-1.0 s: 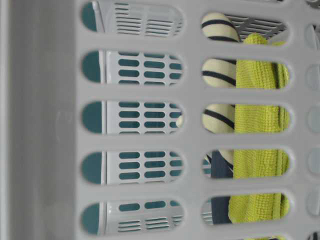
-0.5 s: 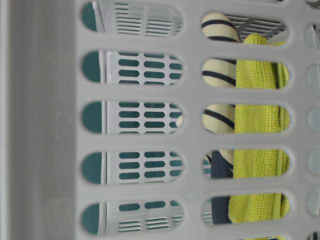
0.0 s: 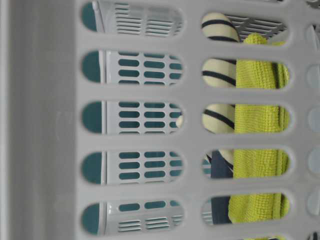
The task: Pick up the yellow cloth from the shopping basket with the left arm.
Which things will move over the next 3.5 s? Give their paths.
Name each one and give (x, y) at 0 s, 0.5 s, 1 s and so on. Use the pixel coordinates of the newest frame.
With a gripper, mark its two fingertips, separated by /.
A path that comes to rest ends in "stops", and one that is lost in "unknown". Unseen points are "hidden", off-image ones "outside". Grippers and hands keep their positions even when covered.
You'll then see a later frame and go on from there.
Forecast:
yellow cloth: (262, 137) (262, 137) hidden hidden hidden hidden (81, 141) (87, 142)
black robot gripper: outside (187, 137)/(182, 159) outside outside outside outside (55, 139)/(55, 146) (61, 140)/(61, 147)

